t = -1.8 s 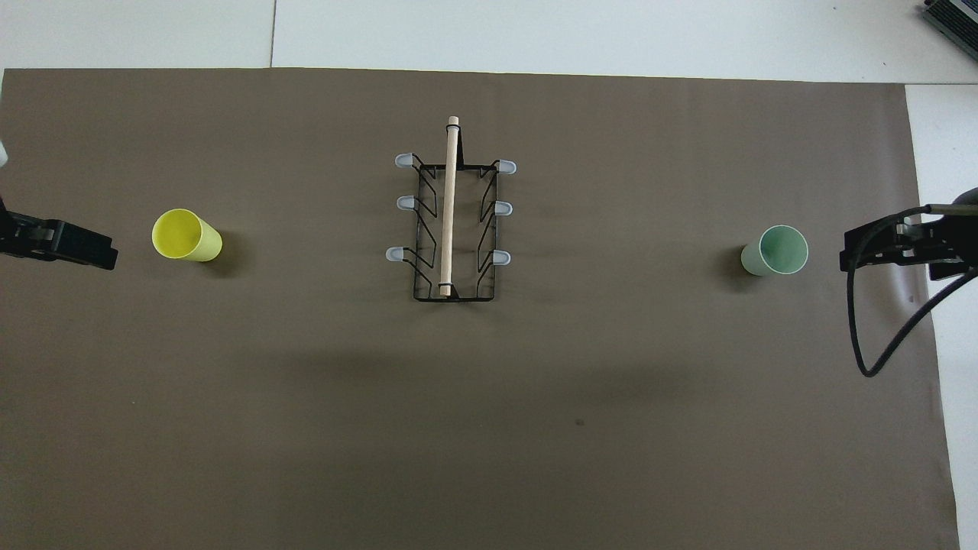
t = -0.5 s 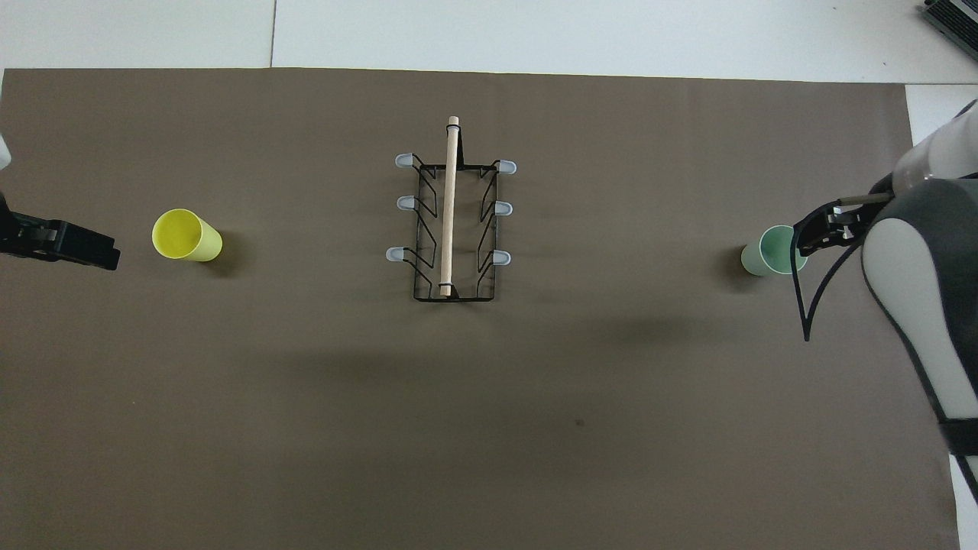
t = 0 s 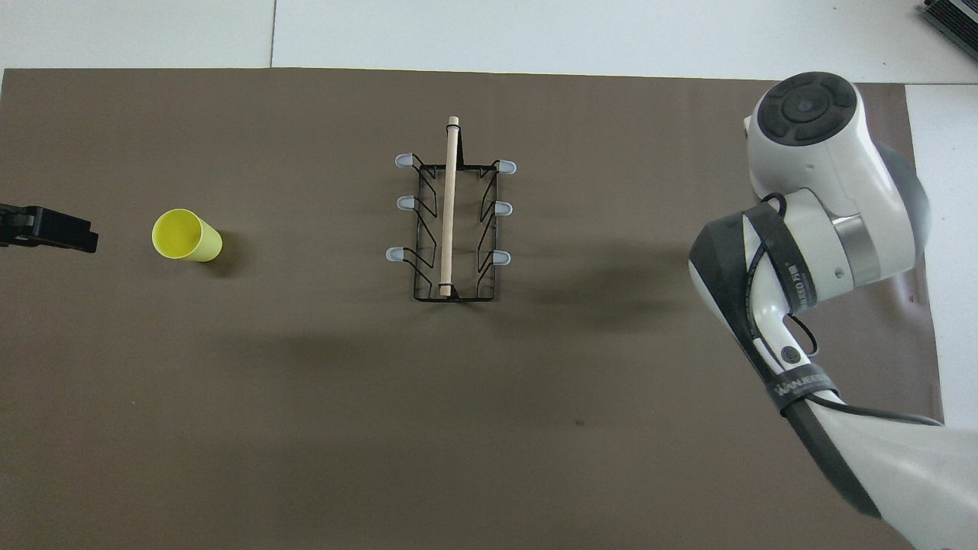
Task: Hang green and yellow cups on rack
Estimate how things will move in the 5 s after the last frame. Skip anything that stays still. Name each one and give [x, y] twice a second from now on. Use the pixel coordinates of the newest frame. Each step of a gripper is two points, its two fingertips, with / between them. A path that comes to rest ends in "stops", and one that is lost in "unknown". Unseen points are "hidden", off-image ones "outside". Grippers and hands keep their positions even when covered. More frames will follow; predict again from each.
green cup: hidden hidden [775, 252] [775, 252] [775, 252] [782, 251] [791, 253] hidden hidden [707, 225] [654, 200]
robot's left gripper: [88, 244]/[5, 238] [103, 221]/[33, 218] [139, 224]/[86, 231] [126, 215]/[93, 242] [114, 229]/[87, 265] [114, 208]/[101, 261] [128, 216]/[127, 272] [152, 227]/[166, 278] [159, 234]/[180, 282] [165, 232]/[189, 278] [164, 227]/[190, 274]
robot's right gripper: [812, 199]/[775, 253] [756, 215]/[763, 273] [741, 236]/[753, 290] [740, 243]/[758, 294] [750, 237]/[771, 287] [765, 230]/[788, 279] [775, 232]/[791, 267] [782, 220]/[783, 259] [771, 239]/[754, 278] [725, 218]/[697, 252] [650, 185]/[615, 211]

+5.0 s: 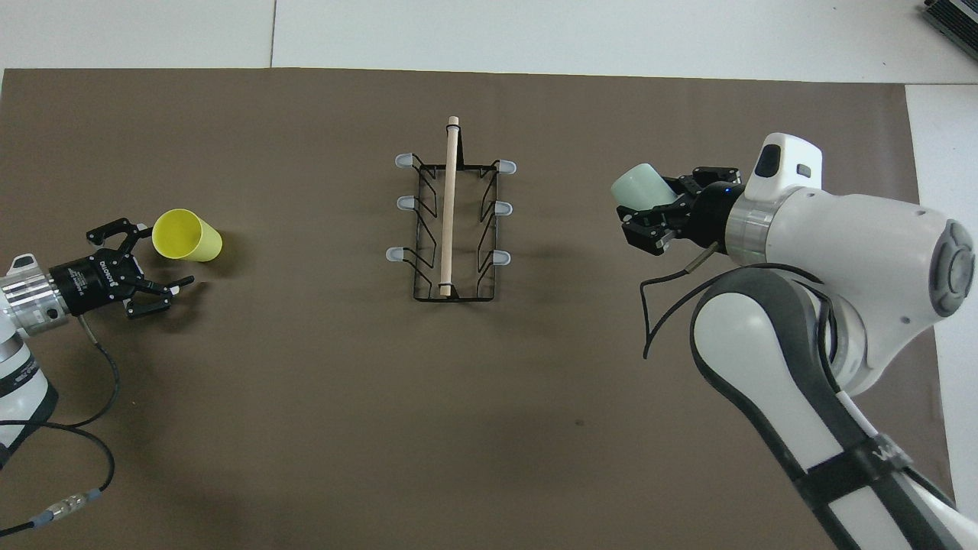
green cup: [648, 197] [600, 209] [561, 220] [547, 240] [527, 236] [519, 234] [510, 238] [503, 244] [503, 247] [504, 257] [496, 262]
yellow cup: [186, 235] [186, 235] [189, 233] [196, 230] [180, 215] [161, 205] [129, 203] [142, 213] [174, 205] [217, 210] [265, 221]
robot's left gripper: [166, 226]/[192, 273] [188, 216]/[217, 257] [193, 216]/[222, 257] [204, 213]/[231, 253] [193, 202]/[215, 233] [153, 182]/[174, 218] [118, 172]/[135, 215] [138, 179]/[141, 223] [171, 169]/[163, 214] [208, 168]/[190, 211] [253, 182]/[225, 223]
robot's right gripper: [641, 184]/[606, 209] [593, 193]/[559, 211] [568, 205]/[535, 224] [547, 225]/[516, 251] [528, 217]/[498, 250] [518, 214]/[490, 250] [514, 216]/[486, 252] [508, 221]/[480, 258] [507, 225]/[480, 260] [509, 228]/[480, 265] [518, 225]/[481, 272]

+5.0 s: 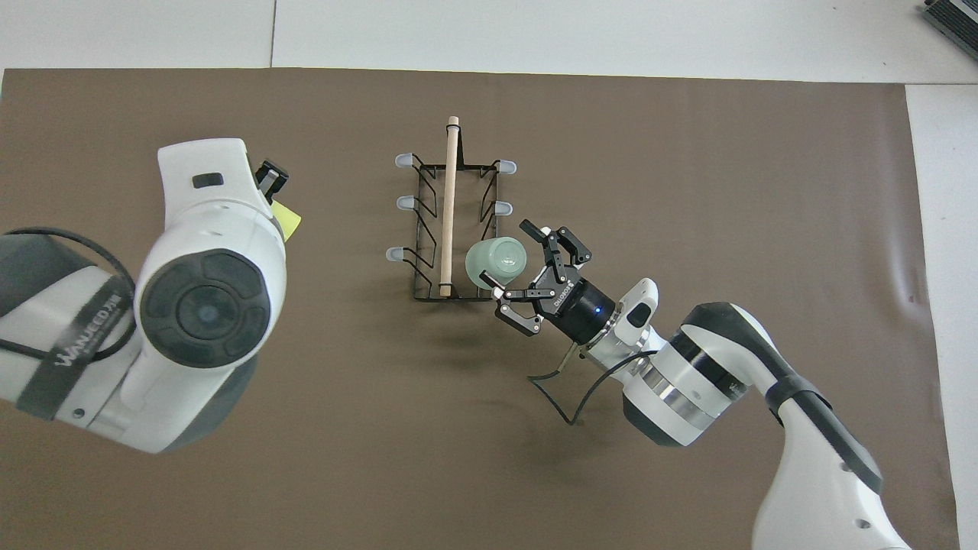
yellow cup: [269, 222] [297, 243] [327, 249] [354, 238] [376, 235] [388, 244] [396, 250] [405, 255] hidden hidden [406, 258]
robot's left gripper: [257, 186]/[229, 226] [306, 216]/[278, 256] [336, 222]/[308, 261] [361, 203]/[335, 240] [383, 211]/[356, 246] [389, 218]/[363, 252] [404, 214]/[365, 266] [405, 223]/[361, 273] [342, 228]/[280, 262] [246, 206]/[160, 213] [129, 226]/[41, 220]
robot's right gripper: [519, 225]/[483, 271] [579, 194]/[537, 238] [654, 180]/[612, 226] [745, 163]/[705, 217] [800, 150]/[764, 208] [845, 153]/[808, 212] [886, 145]/[842, 206] [901, 174]/[843, 223] [899, 228]/[825, 245] [927, 271]/[847, 266] [934, 273]/[853, 275]

